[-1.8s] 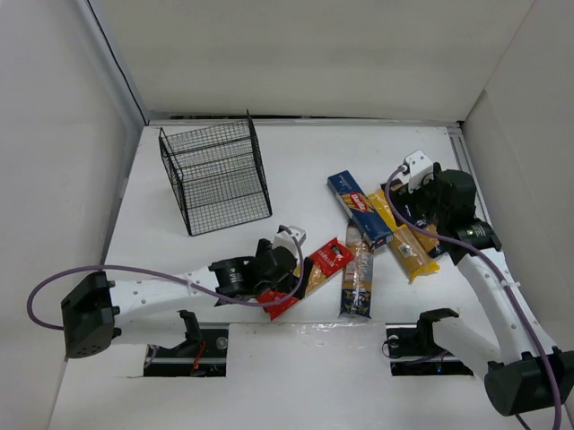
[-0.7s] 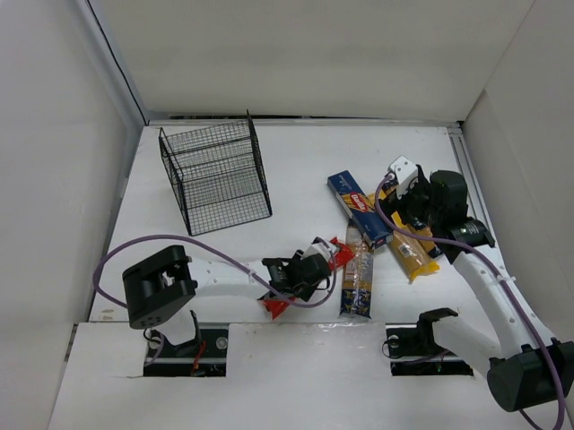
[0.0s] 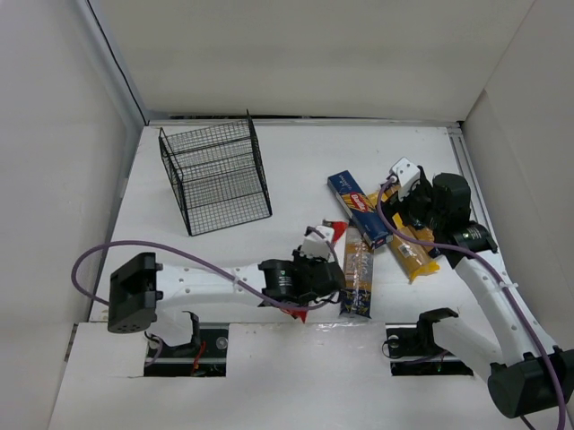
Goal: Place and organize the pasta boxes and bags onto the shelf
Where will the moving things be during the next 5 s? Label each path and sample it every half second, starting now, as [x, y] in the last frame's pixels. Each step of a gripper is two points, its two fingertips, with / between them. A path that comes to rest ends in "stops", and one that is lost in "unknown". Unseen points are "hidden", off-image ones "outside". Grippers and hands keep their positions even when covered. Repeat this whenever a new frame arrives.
red spaghetti bag: [314, 271] [272, 281] [256, 254] [261, 246] [266, 239] [262, 228] [254, 213] [256, 205] stops
clear and blue spaghetti bag: [358, 269] [358, 269] [358, 269] [358, 269] [358, 269] [358, 269] [358, 269] [357, 268] [355, 268] [353, 267] [341, 266]
robot's left gripper: [311, 271]/[317, 272] [269, 283]/[274, 281] [254, 255]/[258, 253] [250, 234]/[254, 232] [258, 242]/[263, 240] [261, 229]/[265, 227] [256, 208]/[260, 206] [247, 197]/[274, 182] [260, 226]/[292, 217] [223, 246]/[256, 233] [189, 254]/[213, 235]
robot's right gripper: [375, 211]/[399, 188] [370, 214]/[393, 190] [369, 215]/[391, 191] [369, 215]/[391, 191] [369, 215]/[391, 191] [369, 215]/[390, 192] [370, 216]/[392, 193] [366, 238]/[389, 218] [347, 278]/[373, 263] [339, 279]/[367, 272] [332, 264]/[342, 265]

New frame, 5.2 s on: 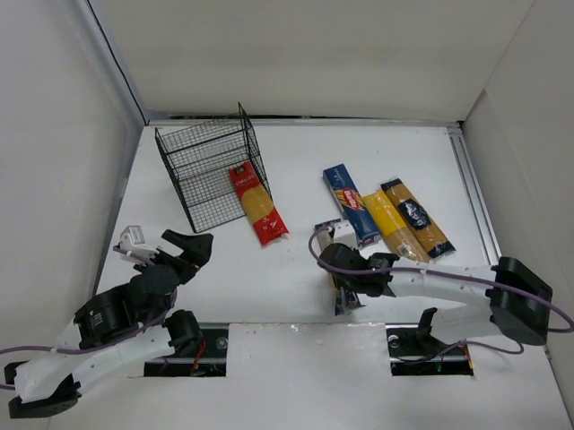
clear and blue spaghetti bag: [338, 267] [330, 249] [288, 251] [265, 239] [250, 226] [238, 215] stops
robot's left gripper: [188, 253]/[210, 234] [201, 246]/[231, 229] [210, 236]/[242, 220] [207, 236]/[238, 219] [207, 237]/[238, 221] [206, 241]/[236, 224] [211, 238]/[241, 223] [290, 216]/[324, 210] [346, 211]/[377, 204] [345, 218]/[374, 211] [344, 220]/[371, 215]
robot's right gripper: [336, 271]/[346, 268] [335, 254]/[341, 248] [288, 256]/[293, 249] [265, 241]/[270, 235] [256, 227]/[262, 222] [240, 215]/[247, 210] [254, 213]/[281, 197] [399, 210]/[434, 211] [431, 223]/[468, 224] [428, 224]/[464, 223] [423, 225]/[458, 224]

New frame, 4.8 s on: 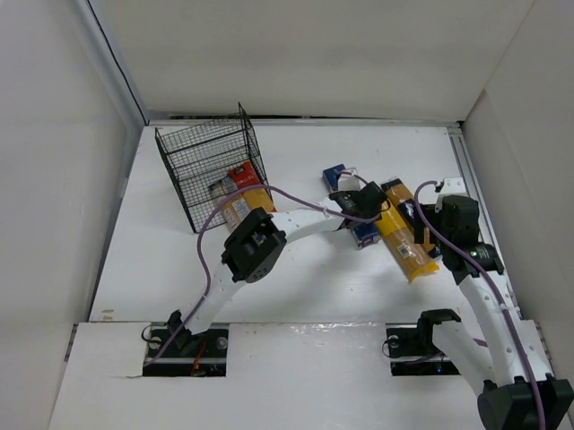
blue Barilla pasta box: [352, 205] [354, 202] [337, 219] [288, 248] [254, 256] [230, 251] [226, 238] [216, 231] [214, 223] stops
robot's left gripper: [342, 222]/[369, 216] [353, 216]/[360, 215] [331, 229]/[337, 230] [286, 256]/[293, 255] [244, 279]/[250, 276] [232, 259]/[238, 256] [228, 247]/[234, 244] [219, 241]/[224, 238] [214, 230]/[220, 228] [202, 222]/[231, 210] [200, 221]/[229, 207]
robot's right gripper: [424, 227]/[460, 225] [422, 224]/[458, 223] [422, 222]/[459, 220] [414, 220]/[450, 216] [410, 223]/[445, 217] [406, 222]/[440, 216] [406, 222]/[440, 216] [406, 222]/[440, 216] [396, 222]/[428, 211] [388, 233]/[416, 220] [384, 254]/[408, 240]

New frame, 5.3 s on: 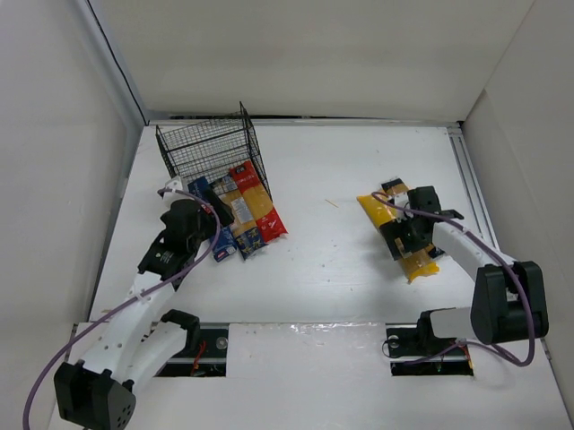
yellow spaghetti bag: [399, 236] [388, 231] [355, 218] [308, 206] [277, 203] [261, 192] [247, 182] stops
robot's left gripper: [200, 222]/[228, 207] [199, 212]/[228, 197] [192, 219]/[219, 200] [189, 221]/[214, 199] [189, 224]/[214, 202] [187, 227]/[212, 205] [186, 228]/[211, 206] [186, 229]/[210, 207] [185, 230]/[210, 207] [189, 231]/[215, 209] [191, 233]/[217, 212]
robot's right gripper: [394, 255]/[420, 243] [398, 248]/[404, 245] [375, 225]/[381, 219] [317, 222]/[322, 215] [293, 215]/[299, 209] [270, 203]/[276, 198] [254, 193]/[260, 190] [240, 187]/[264, 173] [347, 180]/[374, 163] [417, 225]/[446, 214] [419, 232]/[446, 224]

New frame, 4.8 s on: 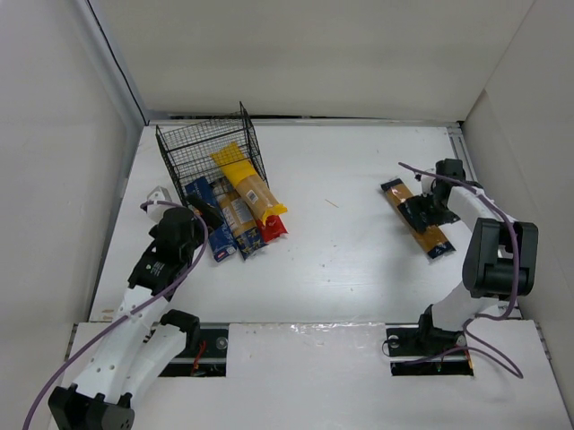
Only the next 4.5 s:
dark-labelled spaghetti bag: [417, 219] [415, 218] [407, 211] [373, 208] [341, 198] [298, 200] [260, 204] [233, 198] [215, 194] [213, 193]
robot's left gripper: [191, 231]/[216, 210] [191, 232]/[216, 212] [188, 234]/[214, 213] [188, 234]/[214, 213] [188, 234]/[213, 213] [175, 223]/[200, 198] [166, 225]/[191, 199] [164, 227]/[189, 201] [156, 232]/[181, 206] [161, 230]/[188, 206]
robot's right gripper: [422, 231]/[450, 222] [421, 229]/[429, 226] [413, 217]/[418, 214] [384, 207]/[387, 204] [362, 200]/[365, 197] [309, 202]/[312, 199] [276, 206]/[279, 204] [241, 198]/[245, 196] [208, 190]/[225, 182] [228, 194]/[255, 172]

